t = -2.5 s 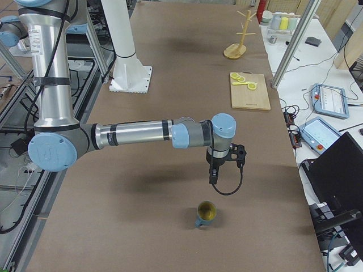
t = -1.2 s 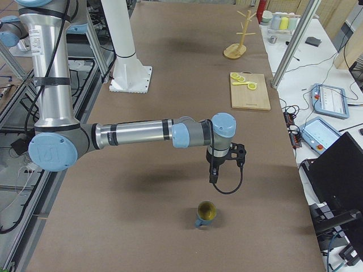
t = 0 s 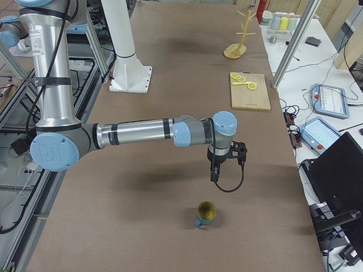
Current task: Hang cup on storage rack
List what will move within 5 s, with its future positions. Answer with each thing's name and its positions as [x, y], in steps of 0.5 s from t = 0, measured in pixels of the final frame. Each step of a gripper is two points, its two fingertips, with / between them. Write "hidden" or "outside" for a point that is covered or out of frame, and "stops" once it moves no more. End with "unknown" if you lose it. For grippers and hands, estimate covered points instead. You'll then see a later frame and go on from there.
robot's right gripper: [214, 161]/[213, 179] [214, 161]/[213, 179] [214, 161]/[213, 179] [212, 164]/[214, 182] [210, 181]/[215, 201] [211, 200]/[216, 221] [210, 205]/[215, 227] [210, 208]/[214, 228] [209, 213]/[212, 227] [209, 212]/[212, 226] [209, 213]/[211, 224]

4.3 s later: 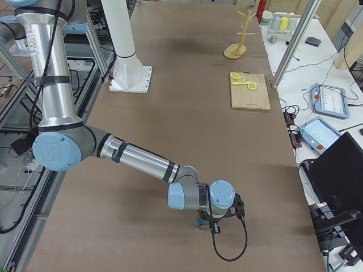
blue mug with yellow interior: [206, 214] [206, 214] hidden hidden hidden [238, 151] [238, 129] [233, 109] [223, 95] [217, 85] [214, 77]
robot's right gripper: [209, 212]/[212, 227] [209, 212]/[211, 225] [210, 217]/[210, 218] [216, 204]/[216, 204] [231, 181]/[230, 182] [235, 153]/[235, 154] [235, 131]/[234, 132] [230, 108]/[229, 109] [217, 93]/[217, 93] [210, 82]/[210, 82] [208, 76]/[208, 76]

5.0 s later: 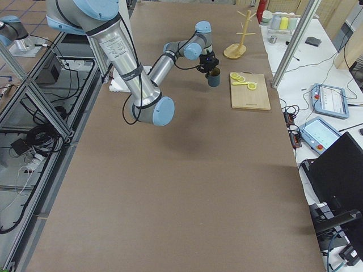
blue mug with yellow interior: [214, 77] [213, 73] [213, 69] [212, 72] [211, 74] [209, 75] stops
robot's right gripper: [208, 76]/[208, 76] [207, 71]/[206, 71] [208, 67]/[207, 67] [207, 71]/[207, 71] [206, 71]/[205, 71] [204, 71]/[204, 71] [204, 71]/[203, 71] [208, 69]/[198, 70] [209, 64]/[196, 66] [214, 70]/[201, 73] [219, 81]/[206, 86]

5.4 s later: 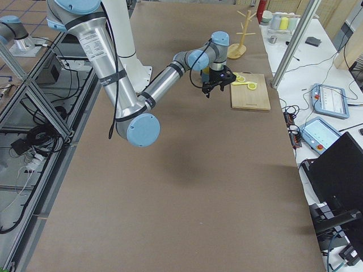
robot's left gripper: outside [217, 9]/[217, 11] [219, 34]/[215, 38] [217, 48]/[211, 52] [203, 62]/[196, 65] [201, 64]/[193, 68] [204, 64]/[196, 69] [206, 66]/[198, 71] [206, 69]/[200, 72] [204, 70]/[202, 71] [204, 68]/[202, 69]
robot's right gripper: [221, 91]/[208, 97] [220, 103]/[211, 112] [222, 107]/[215, 118] [222, 105]/[216, 117] [222, 104]/[216, 115] [221, 103]/[216, 114] stops

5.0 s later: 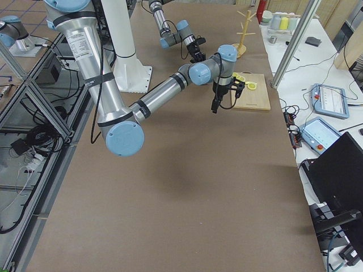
blue mug with yellow interior: hidden hidden hidden [236, 32] [243, 24] [246, 23] [249, 24] [250, 24] stops
robot's left gripper: [204, 68]/[202, 69] [209, 58]/[207, 58] [223, 41]/[223, 40] [228, 31]/[228, 29] [236, 24]/[236, 21] [242, 19]/[243, 16] [242, 23]/[243, 20] [243, 24]/[244, 22] [245, 22]/[246, 19] stops
robot's right gripper: [220, 101]/[215, 112] [221, 98]/[216, 110] [221, 96]/[217, 108] [221, 95]/[217, 107] [221, 94]/[217, 106] [222, 91]/[217, 103] [222, 89]/[218, 101] stops

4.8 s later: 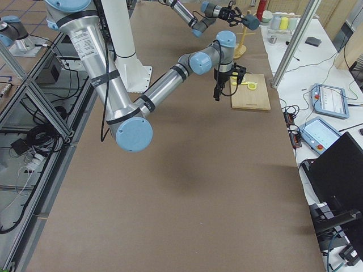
robot's left gripper: [244, 21]/[245, 18] [243, 21]/[244, 18] [243, 21]/[244, 18] [243, 21]/[244, 19] [242, 22]/[244, 19] [241, 23]/[243, 18] [239, 24]/[243, 13] [231, 18]/[236, 5] [228, 0]/outside outside outside
robot's right gripper: [222, 88]/[218, 100] [222, 88]/[217, 100] [222, 87]/[217, 99] [222, 87]/[217, 99] [222, 87]/[217, 99] [222, 87]/[217, 99] [222, 86]/[217, 99] [222, 86]/[217, 98] [221, 87]/[217, 99] [220, 89]/[216, 101] [221, 102]/[219, 115]

